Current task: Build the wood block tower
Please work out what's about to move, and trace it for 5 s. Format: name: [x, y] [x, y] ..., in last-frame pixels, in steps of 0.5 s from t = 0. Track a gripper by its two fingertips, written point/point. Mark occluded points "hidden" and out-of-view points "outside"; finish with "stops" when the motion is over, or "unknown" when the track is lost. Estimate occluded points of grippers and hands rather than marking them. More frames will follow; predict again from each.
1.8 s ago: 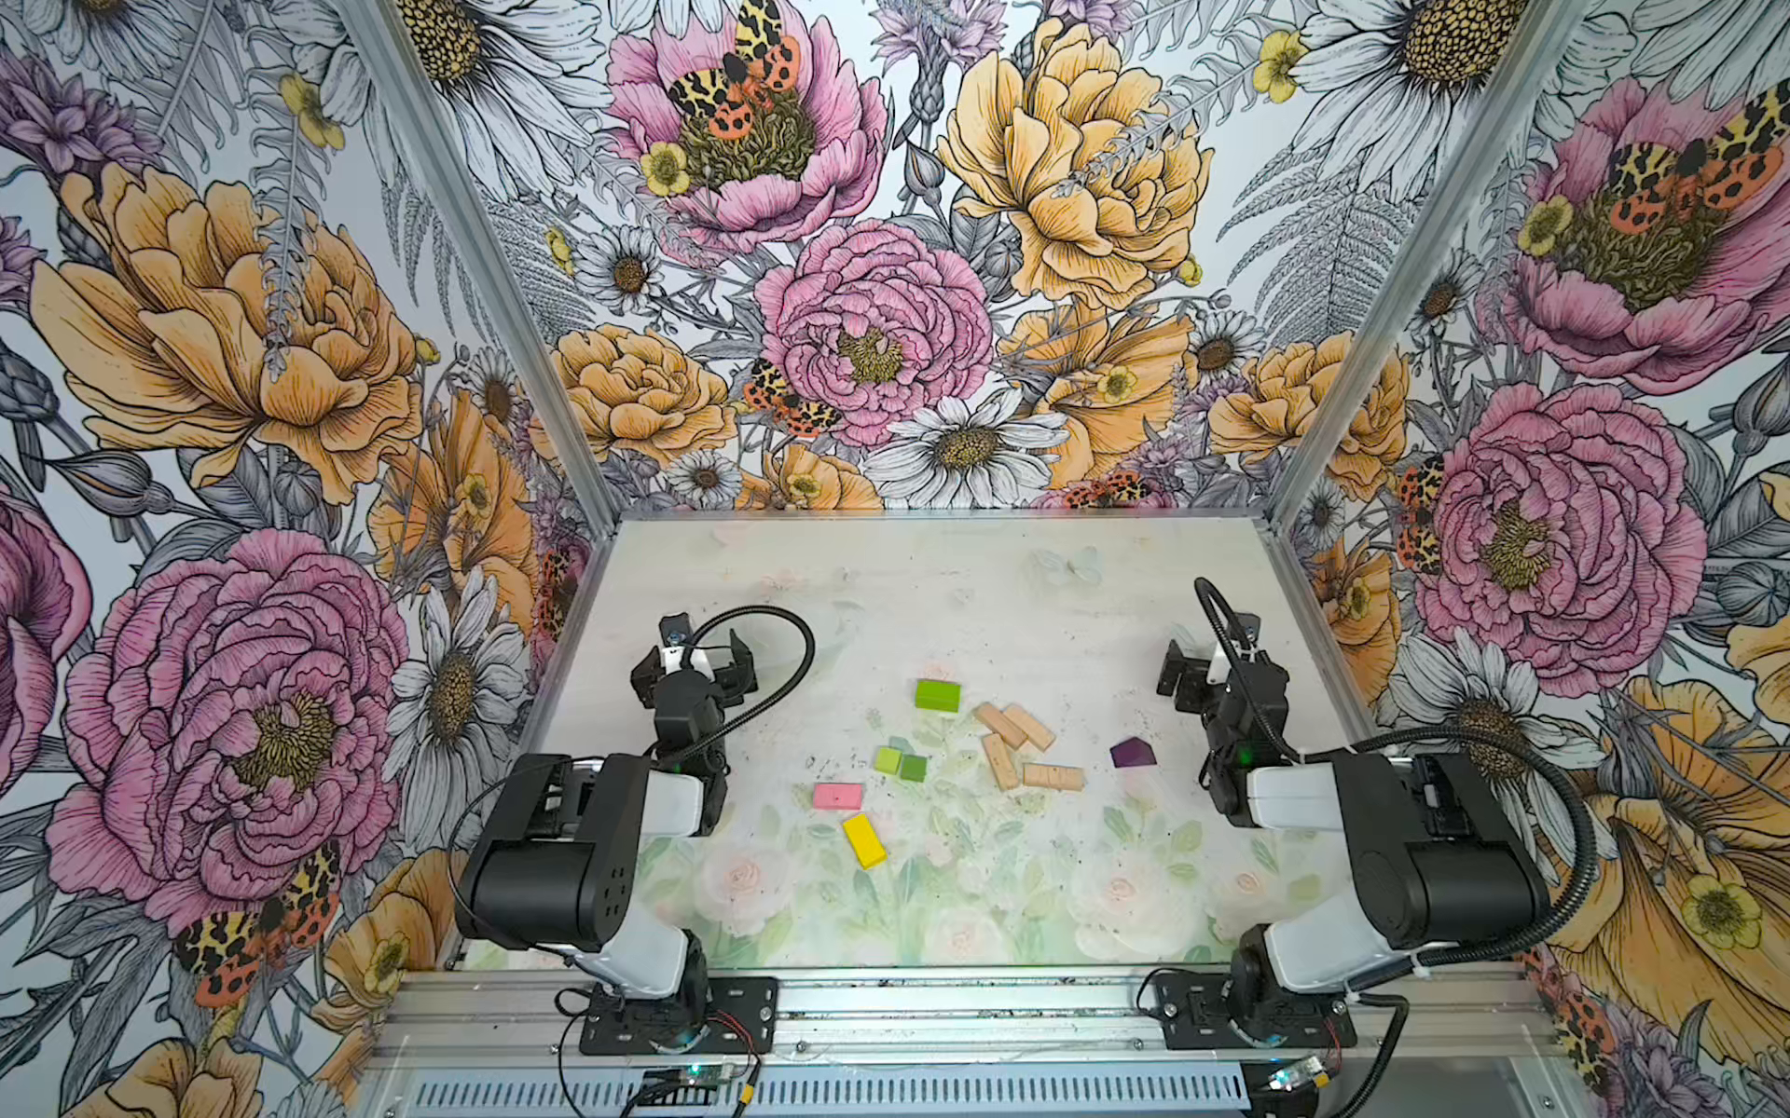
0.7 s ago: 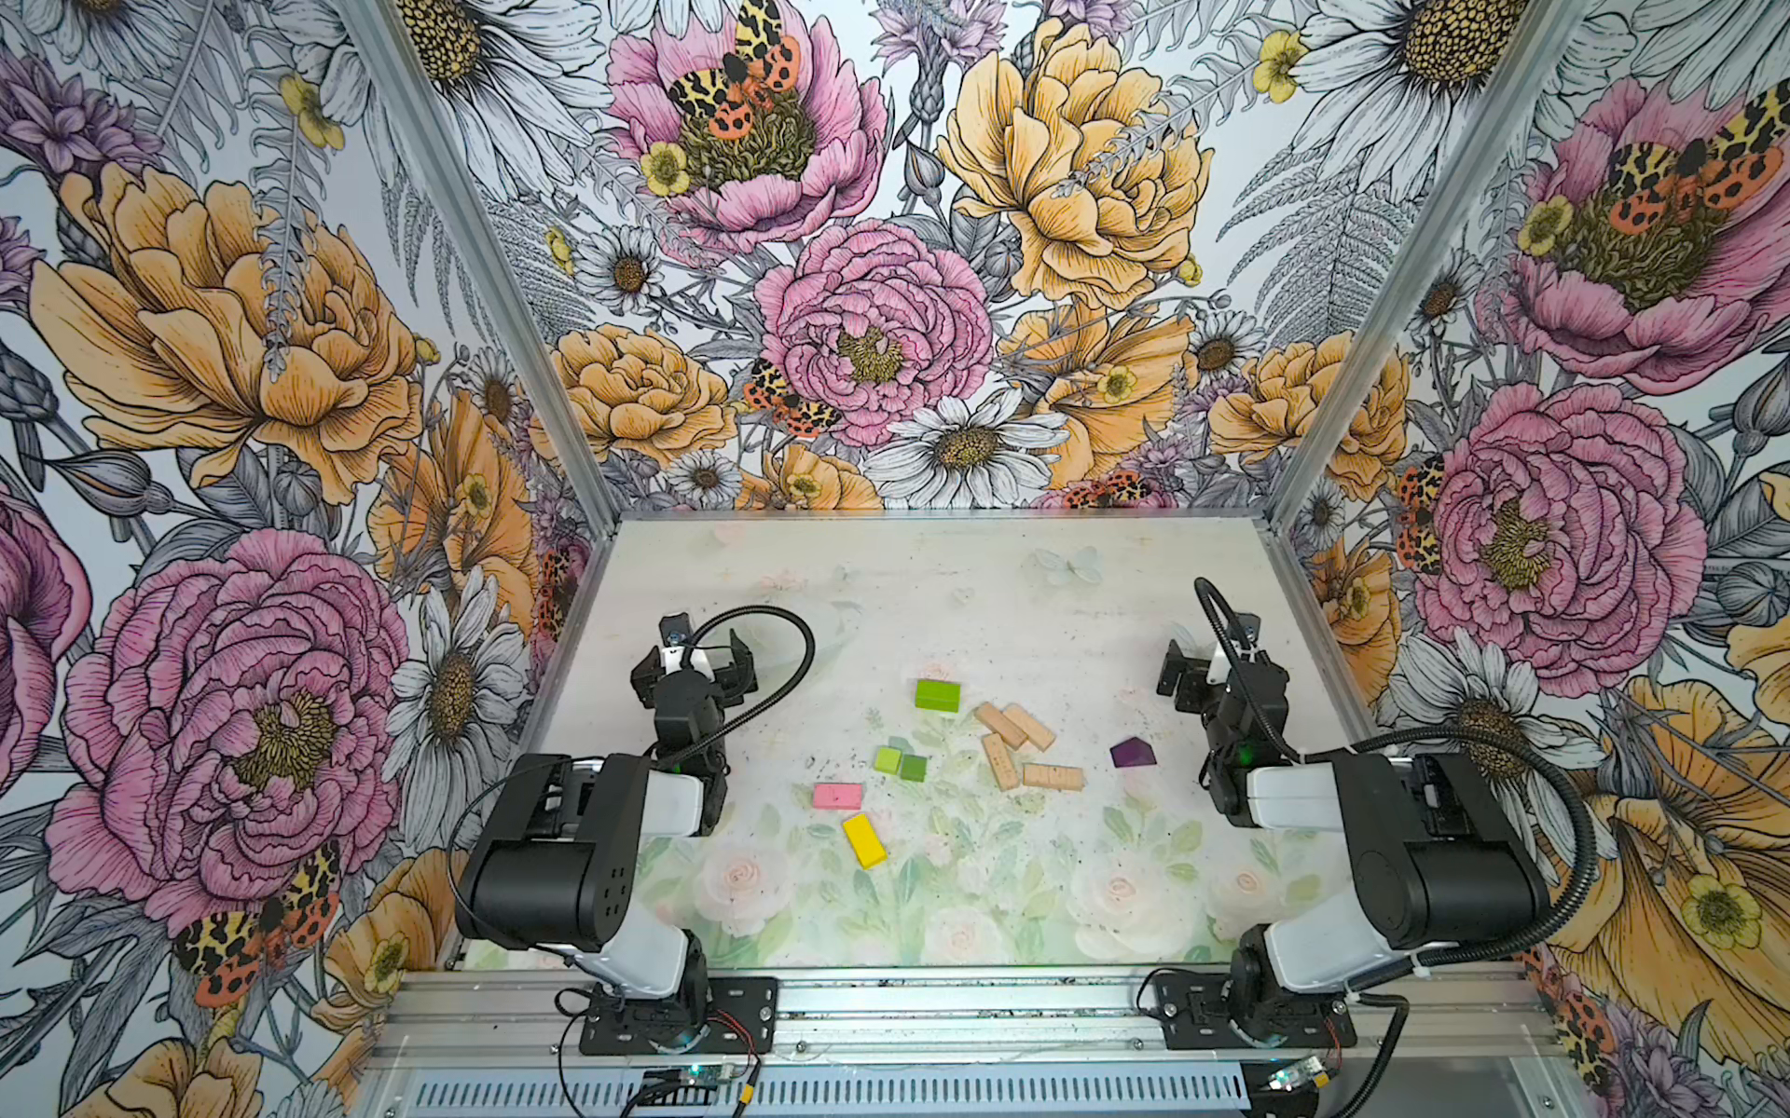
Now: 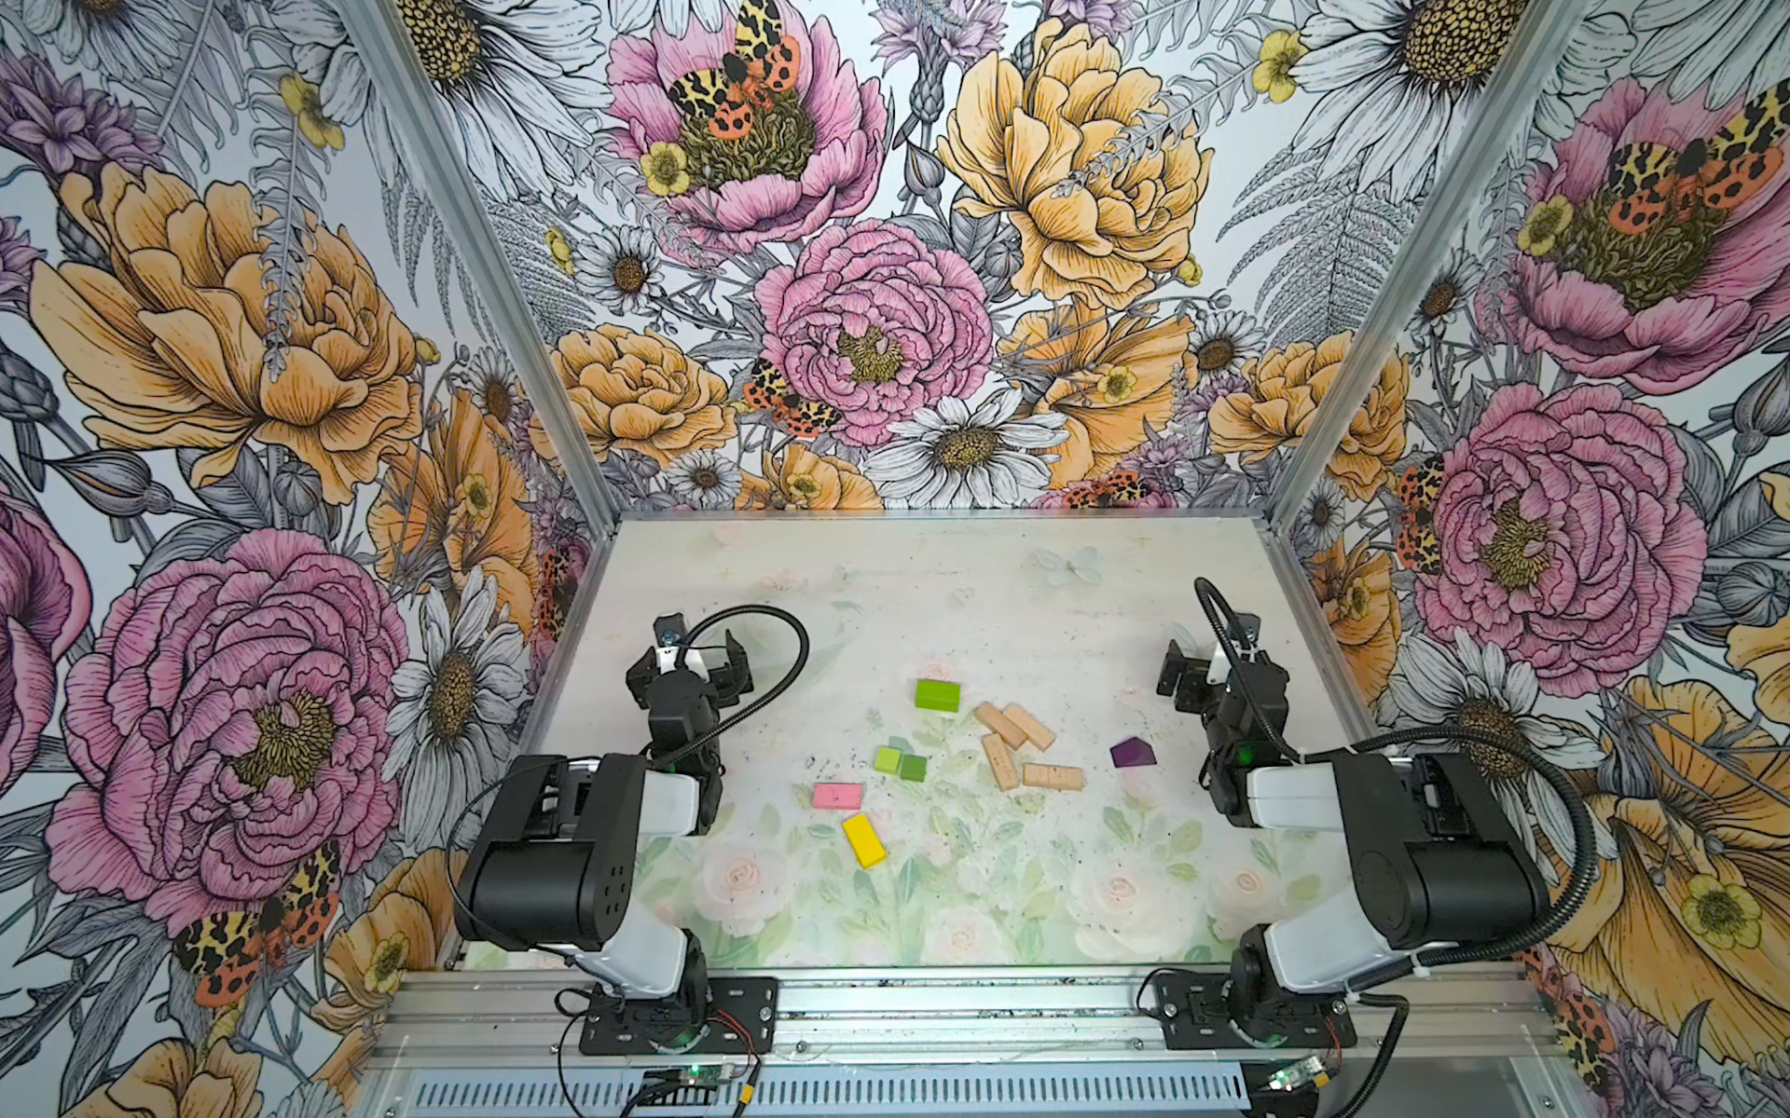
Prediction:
robot's left gripper: [656, 649]/[728, 635] [663, 647]/[734, 637] [662, 627]/[734, 617] [754, 585]/[837, 588] [812, 685]/[890, 701] [802, 697]/[880, 707] [797, 703]/[875, 714] [794, 707]/[871, 719] stops
robot's right gripper: [1173, 644]/[1244, 655] [1173, 644]/[1244, 655] [1179, 642]/[1253, 656] [1164, 590]/[1232, 627] [1079, 670]/[1148, 704] [1023, 687]/[1088, 723] [1002, 703]/[1063, 737] [1005, 706]/[1058, 739] stops

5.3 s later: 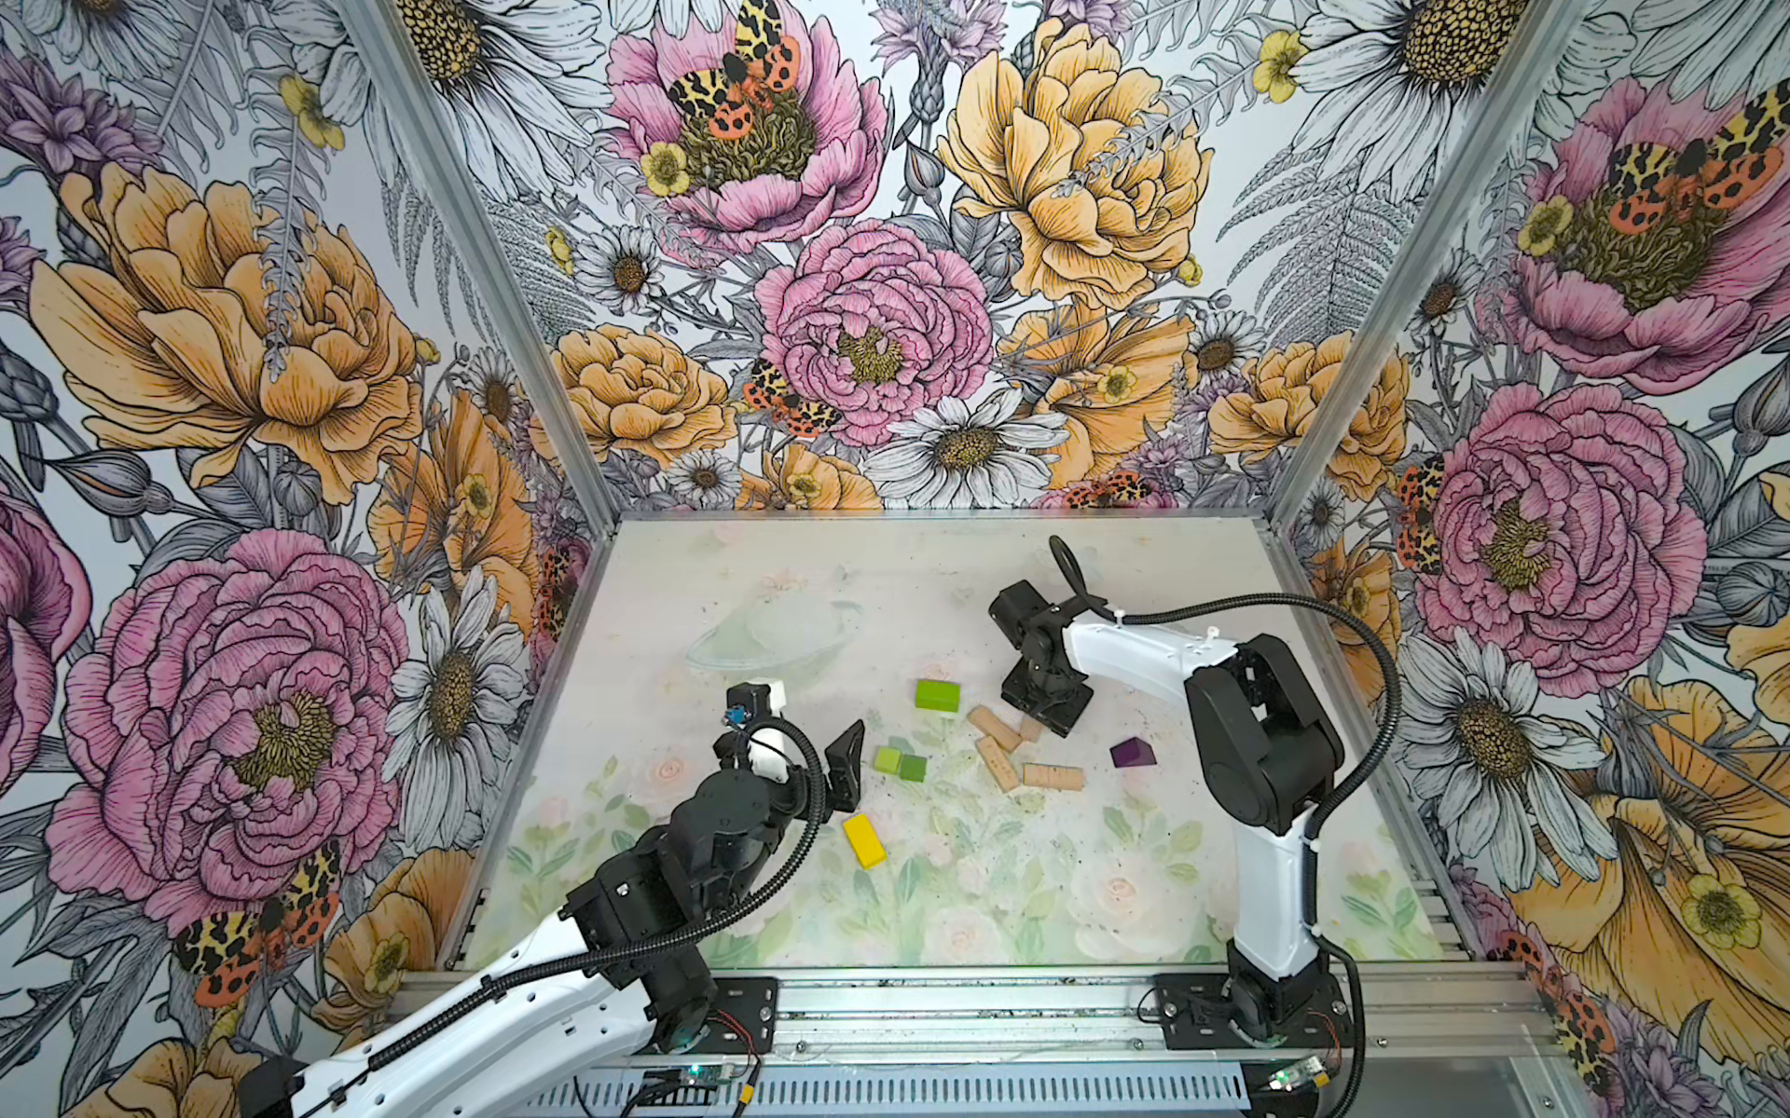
plain wooden block: [1032, 721] [1040, 716] [1043, 712] [1054, 692] [1054, 666] [1054, 671] [1054, 671] hidden hidden hidden hidden
robot's left gripper: [784, 717]/[861, 726] [779, 720]/[857, 727] [754, 718]/[835, 721] [759, 720]/[840, 721] [800, 704]/[877, 714] [822, 694]/[899, 709] [879, 753]/[951, 787] [887, 828]/[950, 875] [863, 816]/[929, 855] [837, 806]/[901, 839] [827, 799]/[894, 831]
robot's right gripper: [1026, 706]/[1058, 727] [1037, 688]/[1068, 705] [1037, 710]/[1056, 718] [1052, 678]/[1067, 682] [1046, 658]/[1061, 658] [1038, 663]/[1071, 659] [1020, 672]/[1054, 666] [999, 721]/[1032, 715] [975, 726]/[1007, 720] [985, 722]/[1006, 717] [1007, 685]/[1024, 683]

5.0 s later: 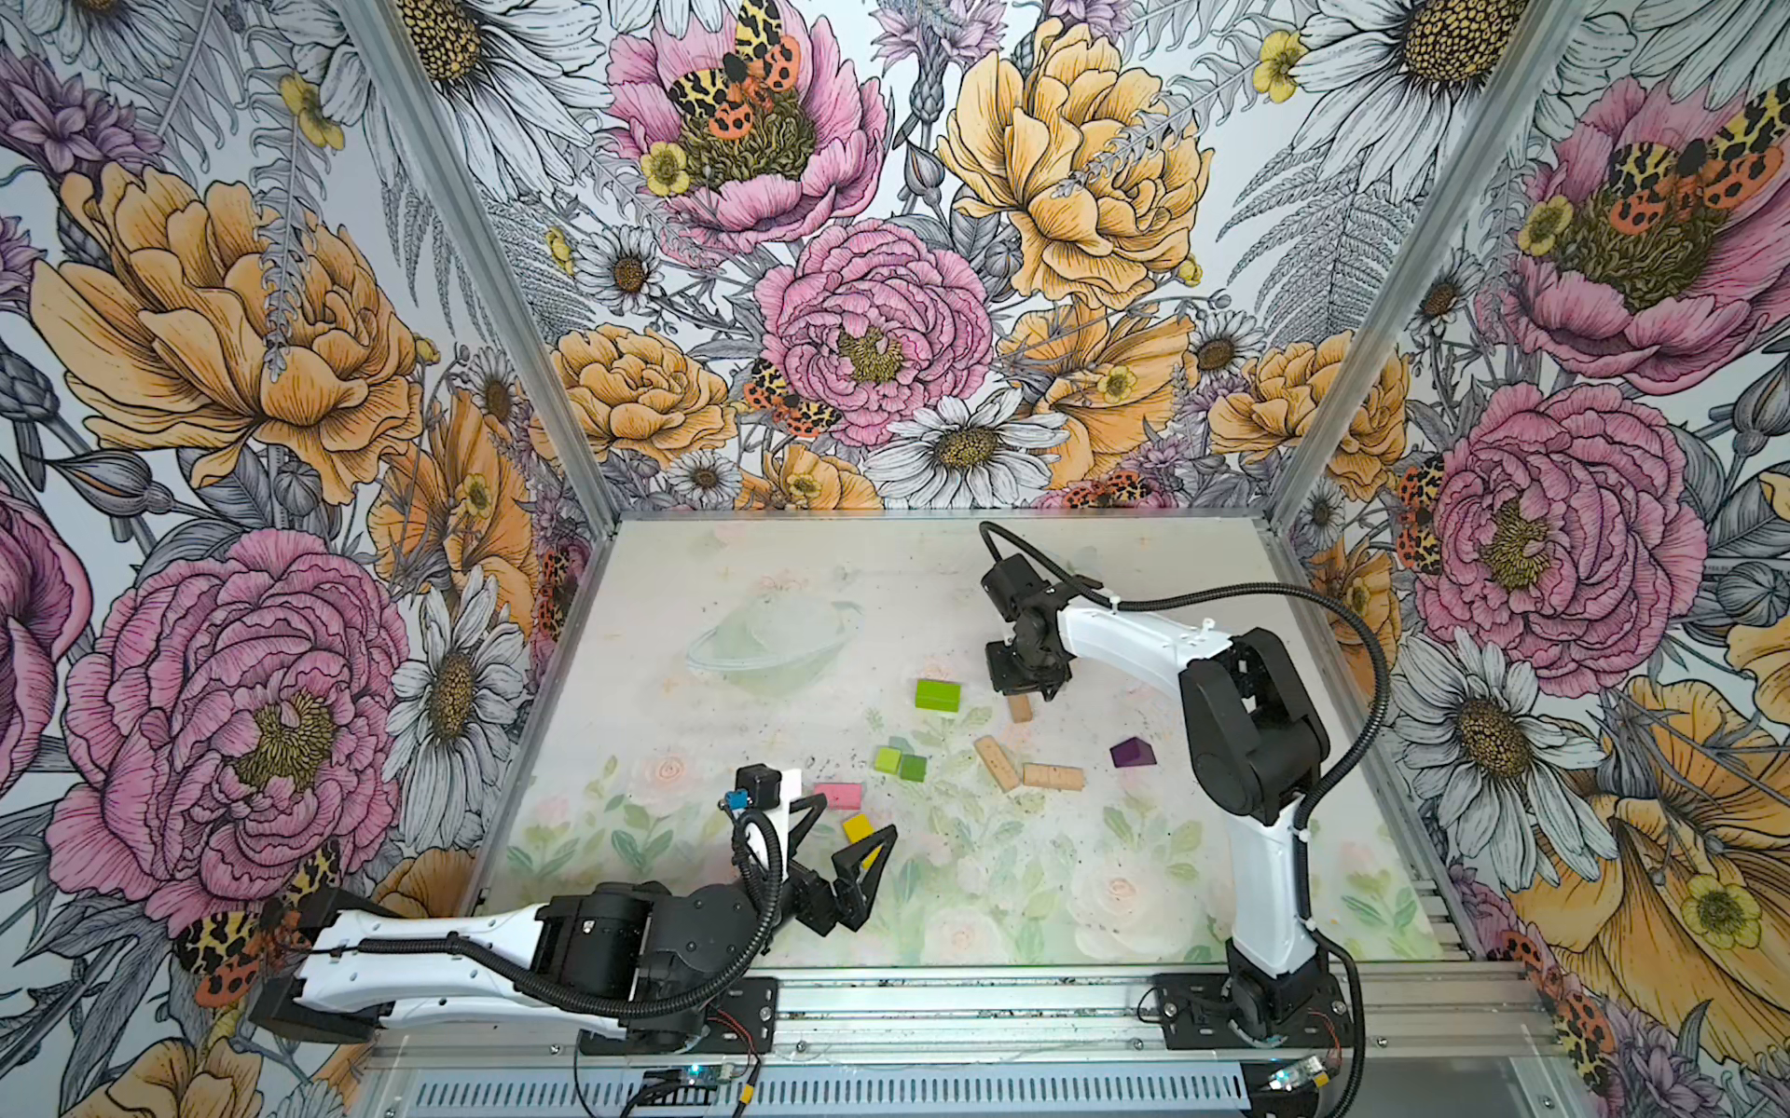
plain wooden block: [1015, 699] [1029, 668] stops
robot's left gripper: [827, 799]/[894, 831] [810, 768]/[883, 792] [817, 767]/[890, 792] [818, 767]/[891, 793] [817, 766]/[890, 792] [817, 765]/[889, 792] [818, 766]/[889, 793] [818, 766]/[889, 793] [818, 766]/[889, 793] [811, 764]/[880, 789] [848, 758]/[922, 789]
robot's right gripper: [1007, 685]/[1024, 683] [1017, 656]/[1035, 655] [1018, 660]/[1036, 658] [1017, 657]/[1034, 655] [1016, 655]/[1036, 654] [1013, 654]/[1069, 649] [1011, 674]/[1067, 668] [1015, 676]/[1068, 671] [1028, 671]/[1057, 669] stops

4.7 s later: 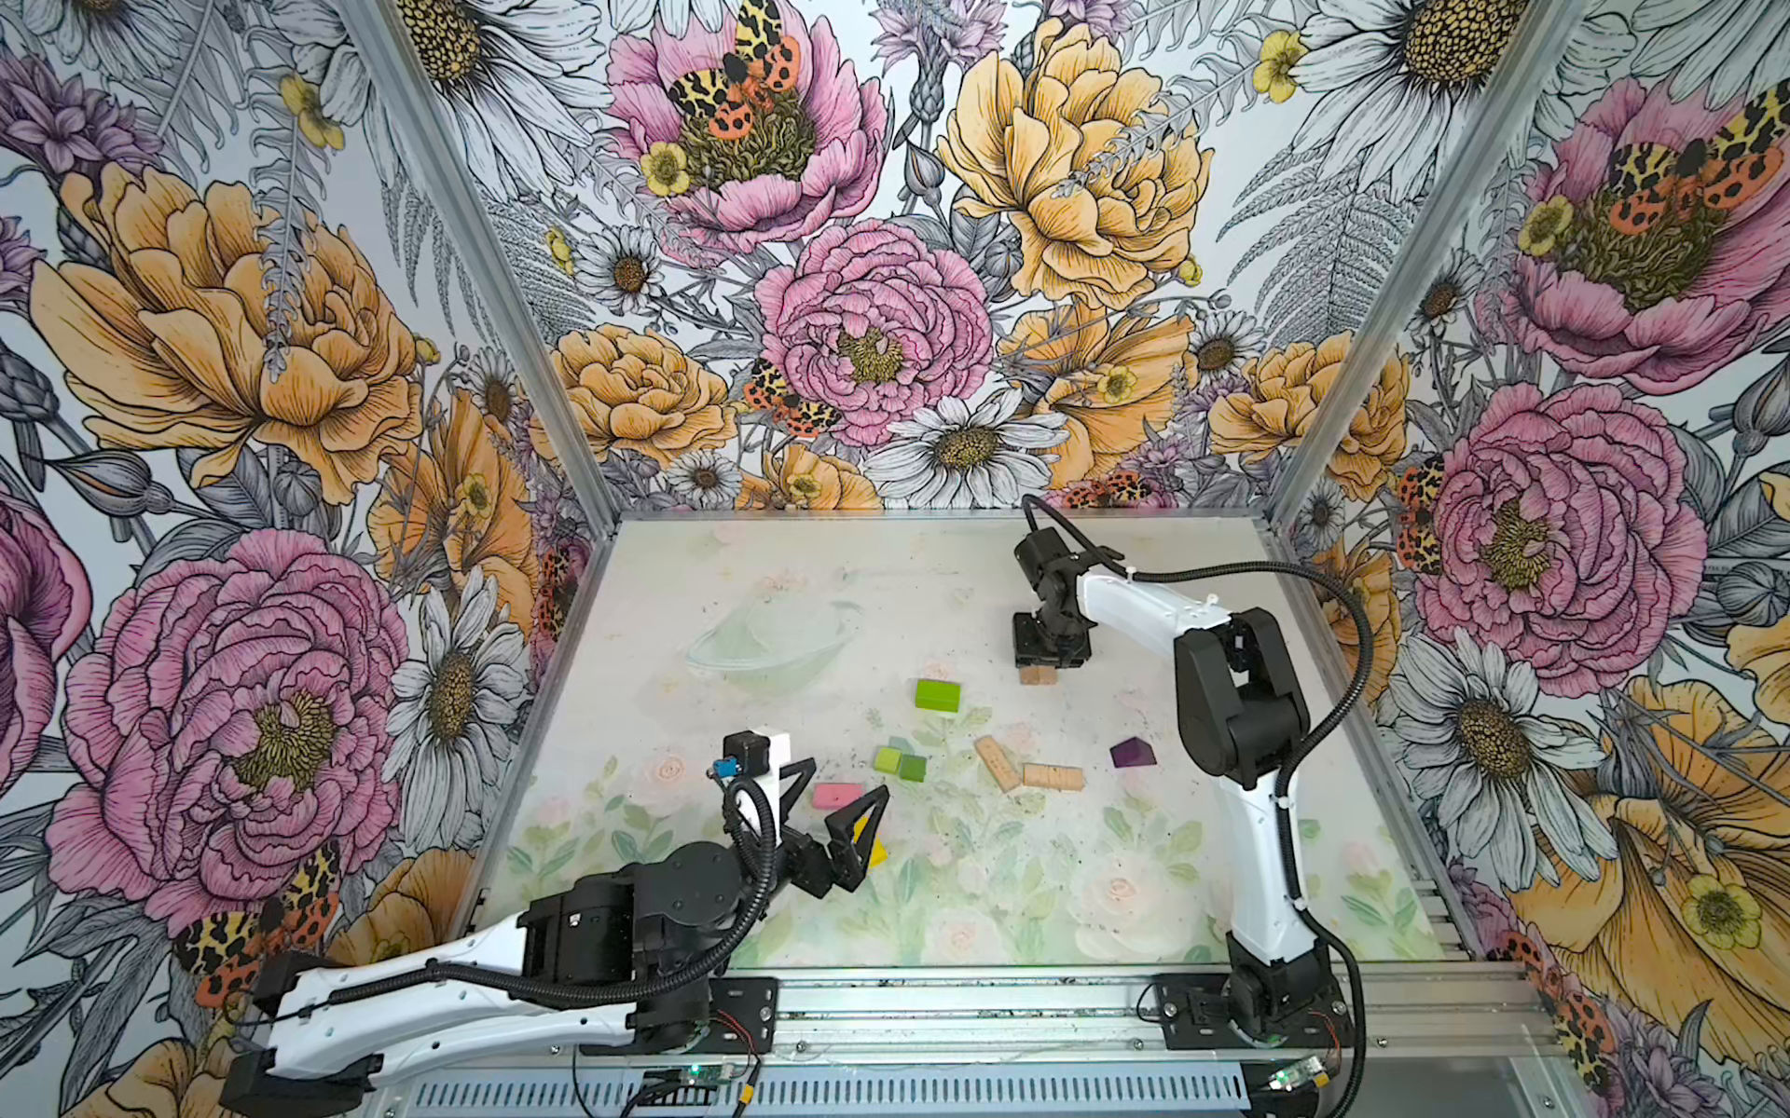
plain wooden block: [1054, 777] [1054, 777] [1054, 777] [1054, 777] [1054, 777] [1054, 777] [1054, 777] [1054, 777] [1054, 777] [1054, 776] [1040, 716]
robot's left gripper: [818, 764]/[888, 793] [885, 744]/[956, 784] [933, 740]/[984, 797] [931, 768]/[980, 821] [940, 794]/[986, 853] [939, 808]/[983, 874] [932, 809]/[978, 873] [929, 811]/[975, 875] [924, 812]/[969, 878] stops
robot's right gripper: [1020, 664]/[1050, 664] [1010, 662]/[1051, 664] [1016, 644]/[1066, 647] [1044, 728]/[1099, 731] [1036, 760]/[1095, 766] [1027, 761]/[1088, 769] [1025, 767]/[1085, 775] [1023, 768]/[1084, 776] [1026, 771]/[1084, 777] [1032, 773]/[1085, 778] [1012, 707]/[1064, 711]

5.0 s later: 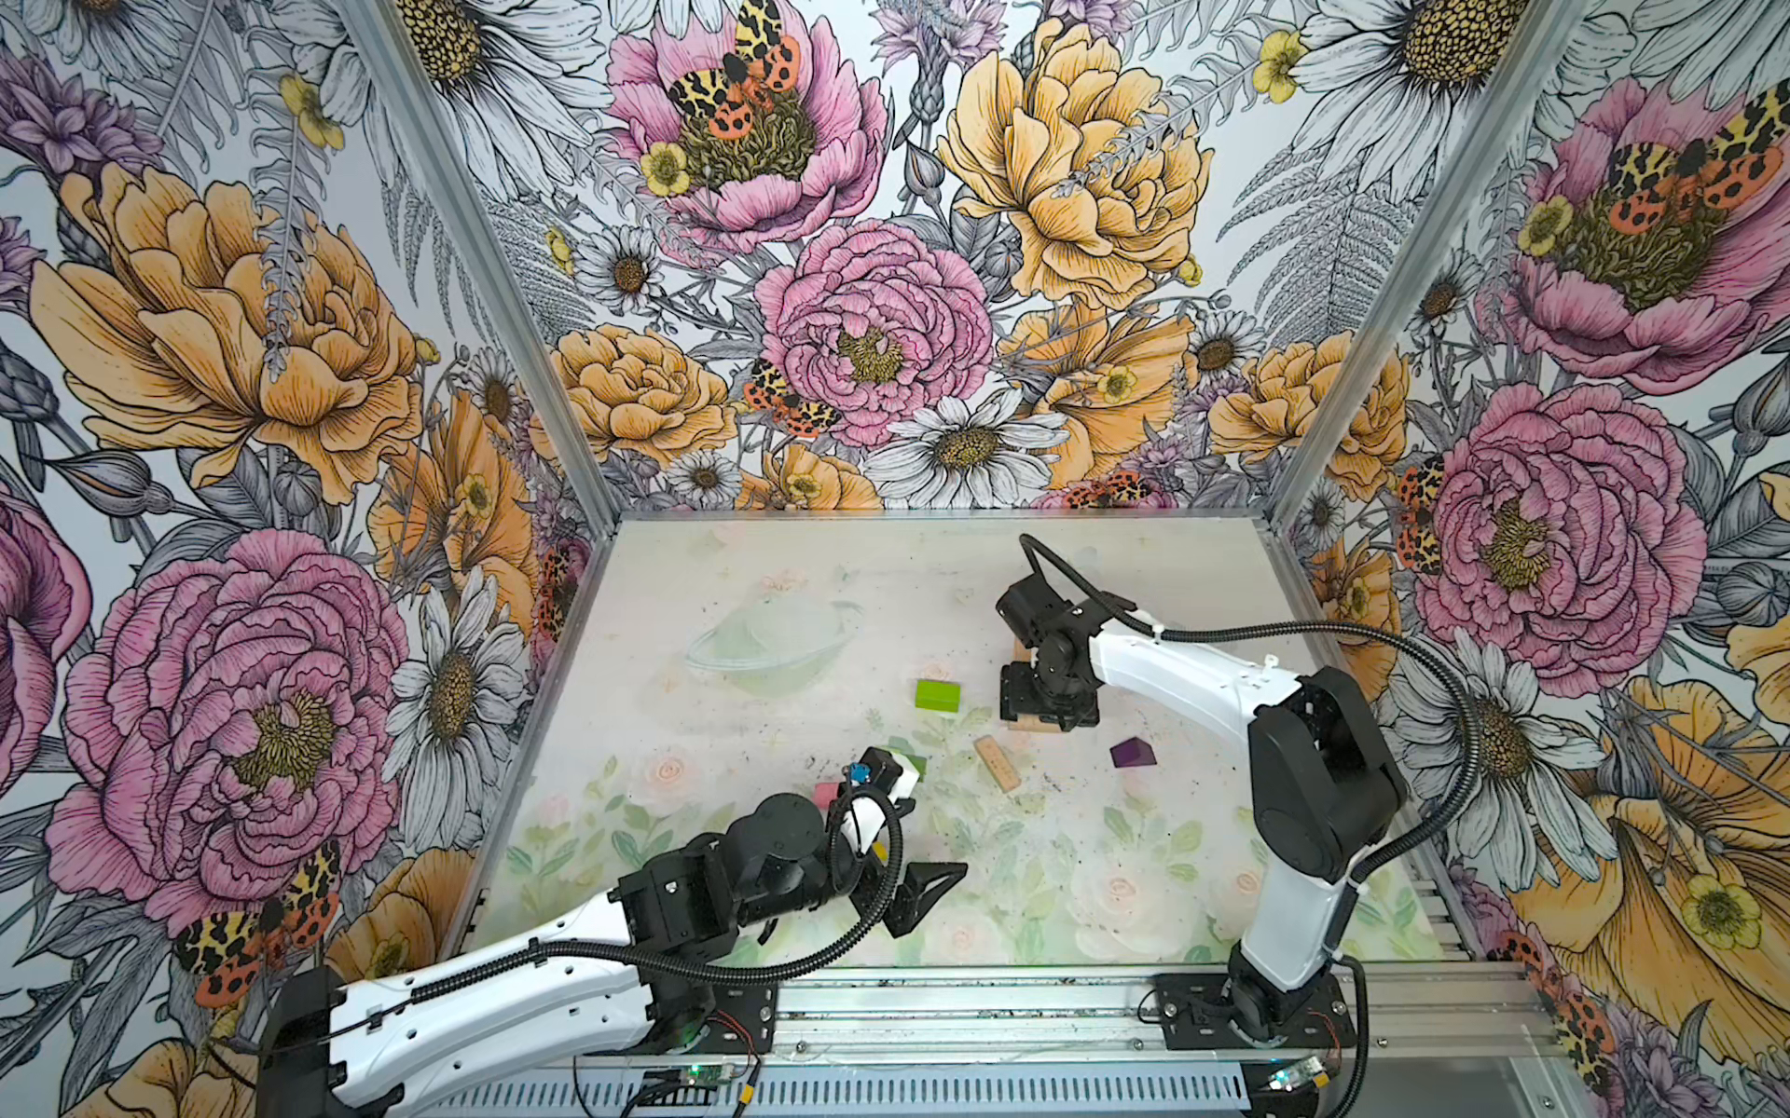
plain wooden block: [1041, 721] [1038, 651] [1035, 642] [1035, 645] [1035, 648] [1035, 651] hidden hidden [1035, 651] [1035, 651] hidden
robot's left gripper: [915, 806]/[964, 869] [902, 768]/[958, 820] [902, 756]/[958, 803] [905, 758]/[959, 806] [906, 757]/[961, 803] [909, 753]/[964, 800] [907, 757]/[963, 805] [904, 789]/[963, 847] [890, 823]/[944, 883] stops
robot's right gripper: [1013, 712]/[1065, 717] [1014, 637]/[1063, 642] [1008, 635]/[1056, 638] [1011, 638]/[1059, 640] [1011, 644]/[1058, 647] [1010, 644]/[1061, 647] [1016, 640]/[1072, 643] [1002, 683]/[1063, 685] [985, 769]/[1047, 766] [990, 780]/[1051, 774] [1016, 764]/[1076, 761]

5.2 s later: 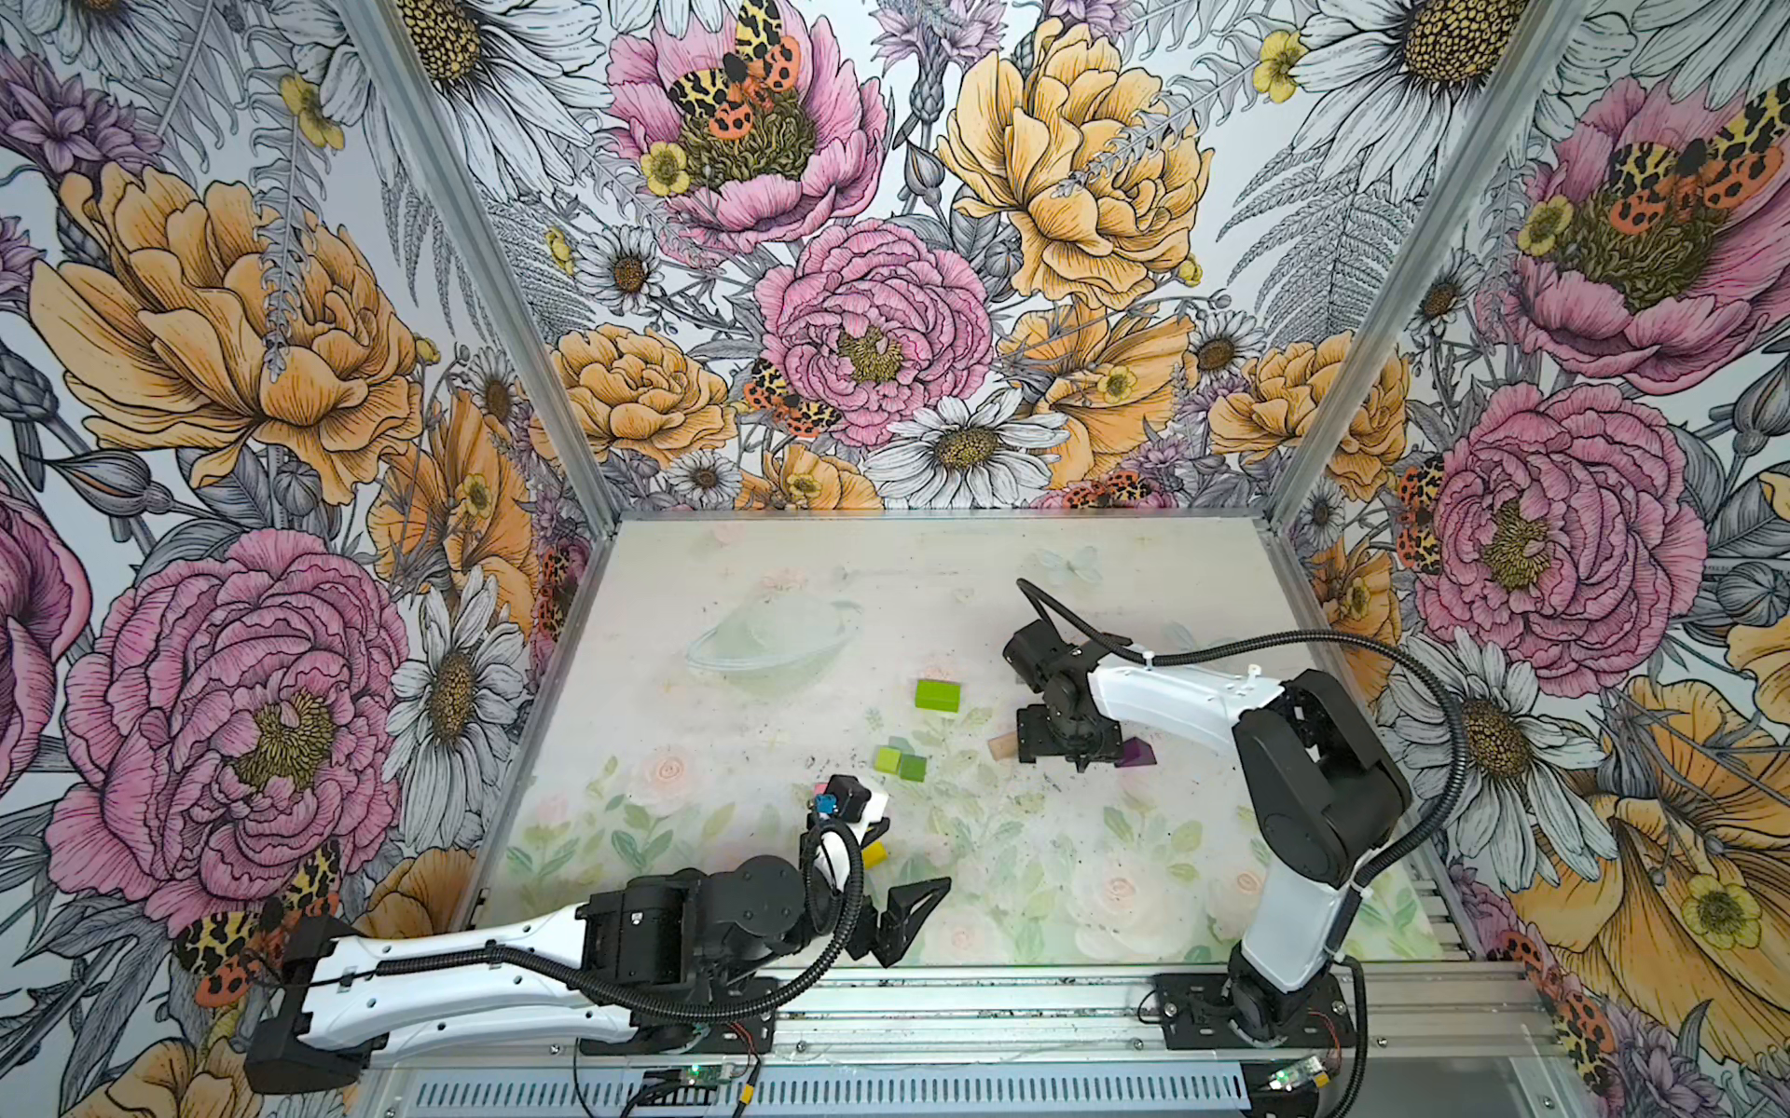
plain wooden block: [1018, 743] [1018, 743] [1018, 743] [1018, 743] [1018, 743] [1026, 741] [1026, 741] [1026, 741] [1038, 710] [1038, 660] [1038, 664]
robot's left gripper: [891, 825]/[948, 885] [890, 826]/[947, 885] [891, 824]/[949, 883] [893, 825]/[952, 884] [893, 822]/[954, 880] [892, 815]/[953, 869] [898, 809]/[959, 864] [899, 809]/[960, 864] [884, 787]/[949, 835] [864, 759]/[930, 798] [867, 760]/[931, 801]
robot's right gripper: [1034, 754]/[1094, 753] [1017, 751]/[1077, 745] [992, 745]/[1049, 733] [991, 745]/[1047, 728] [988, 748]/[1042, 730] [992, 749]/[1042, 731] [992, 749]/[1043, 732] [994, 748]/[1042, 733] [1000, 711]/[1050, 703] [1008, 656]/[1058, 659] [1009, 660]/[1058, 662]

